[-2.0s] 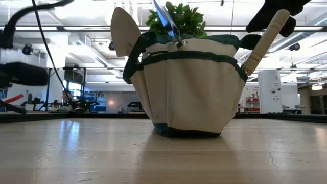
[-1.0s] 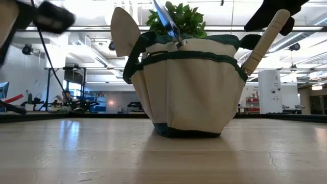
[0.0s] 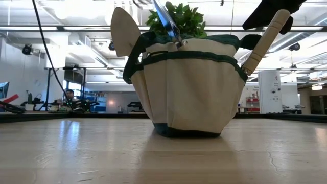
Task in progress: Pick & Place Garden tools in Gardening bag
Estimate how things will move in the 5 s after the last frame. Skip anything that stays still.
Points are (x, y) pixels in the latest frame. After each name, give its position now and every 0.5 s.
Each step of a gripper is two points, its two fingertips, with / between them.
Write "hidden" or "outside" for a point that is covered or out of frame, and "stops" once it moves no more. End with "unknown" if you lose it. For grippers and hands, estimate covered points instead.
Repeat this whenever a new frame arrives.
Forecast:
canvas gardening bag with green trim: (186, 84) (186, 84) (186, 84) (186, 84) (186, 84) (186, 84) (186, 84) (185, 85) (183, 88) (179, 90) (176, 91)
hand rake with wooden handle: (143, 1) (161, 8) (174, 22) (175, 28) (171, 11) (173, 19) (177, 33) (180, 55) hidden hidden hidden
wide-blade trowel: (135, 57) (135, 57) (135, 57) (135, 57) (134, 58) (134, 58) (134, 58) (134, 59) (136, 64) (137, 68) (136, 71)
shiny narrow trowel: (180, 47) (180, 47) (180, 47) (180, 47) (180, 47) (180, 47) (180, 47) (180, 48) (180, 54) (179, 59) (177, 62)
garden tool with grooved wooden handle: (252, 62) (252, 62) (252, 62) (252, 62) (252, 62) (252, 62) (252, 62) (252, 62) (243, 67) (234, 72) (227, 74)
robot's left gripper: outside outside (180, 18)/(177, 19) (178, 35)/(175, 36) (177, 14)/(172, 13) (177, 22)/(172, 22) (172, 45)/(168, 45) (173, 70)/(169, 71) (172, 71)/(168, 72) (171, 72)/(167, 74) (163, 76)/(160, 78)

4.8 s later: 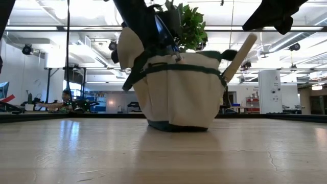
garden tool with grooved wooden handle: (229, 74) (222, 75) stops
robot's left gripper: (167, 74)/(164, 76) (162, 80)/(158, 82) (169, 73)/(159, 80) (174, 40)/(168, 44) outside (100, 0)/outside (90, 25)/(89, 25) (82, 50)/(82, 50) (82, 62)/(82, 62) stops
robot's right gripper: (243, 29)/(243, 29) (243, 30)/(243, 30) (244, 31)/(244, 31) (244, 30)/(244, 30) outside outside (271, 10)/(271, 10) (265, 30)/(265, 30) (260, 41)/(260, 41) (256, 48)/(256, 48) (256, 48)/(256, 48)

